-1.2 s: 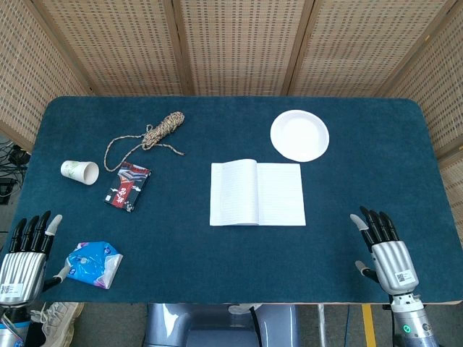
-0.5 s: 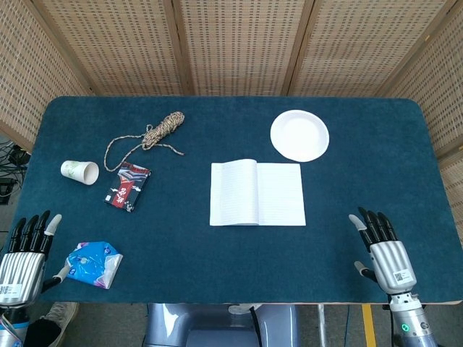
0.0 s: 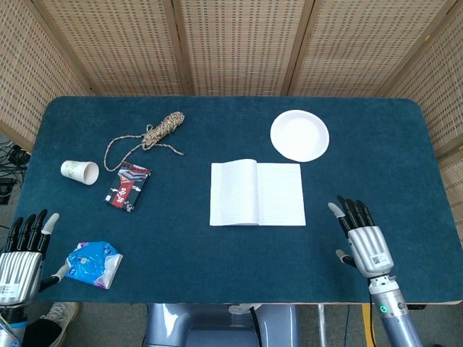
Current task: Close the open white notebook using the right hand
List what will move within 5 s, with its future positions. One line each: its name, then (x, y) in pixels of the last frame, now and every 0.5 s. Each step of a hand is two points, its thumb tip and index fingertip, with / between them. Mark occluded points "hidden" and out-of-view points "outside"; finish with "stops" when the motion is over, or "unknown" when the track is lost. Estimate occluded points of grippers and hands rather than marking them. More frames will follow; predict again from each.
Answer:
left robot hand: (67, 265)/(57, 214) (64, 262)/(53, 211) (63, 260)/(52, 208) (63, 259)/(51, 207) (62, 258)/(50, 206) stops
right robot hand: (337, 251)/(329, 203) (290, 241)/(279, 195) (254, 235)/(242, 193) (240, 234)/(227, 196) (237, 233)/(224, 195) (236, 229)/(223, 191) (235, 225)/(223, 189) (235, 223)/(223, 189) (234, 223)/(223, 190) (234, 222)/(224, 189) (235, 218)/(225, 187)

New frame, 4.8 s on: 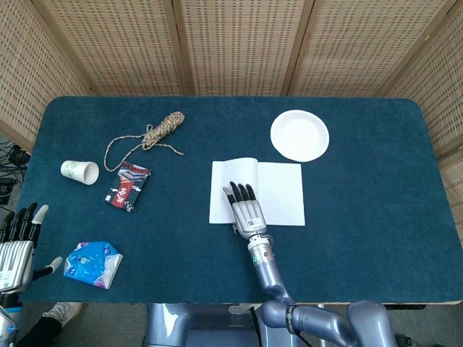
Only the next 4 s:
white notebook with yellow spine: (258, 192) (259, 188) (262, 185) (270, 185) (280, 186) (283, 187) (285, 192) stops
left robot hand: (61, 257)/(47, 205) (62, 258)/(48, 205) (63, 258)/(49, 206) (64, 260)/(51, 207) (64, 260)/(50, 207) (64, 260)/(50, 208) (64, 261)/(48, 210) (64, 264)/(50, 213) (65, 267)/(53, 217)
right robot hand: (234, 221)/(224, 187) (237, 213)/(227, 185) (241, 210)/(236, 180) (250, 207)/(249, 175) (260, 206)/(263, 173) (276, 204)/(282, 168) (294, 209)/(301, 174) (321, 236)/(317, 192) (350, 252)/(341, 207)

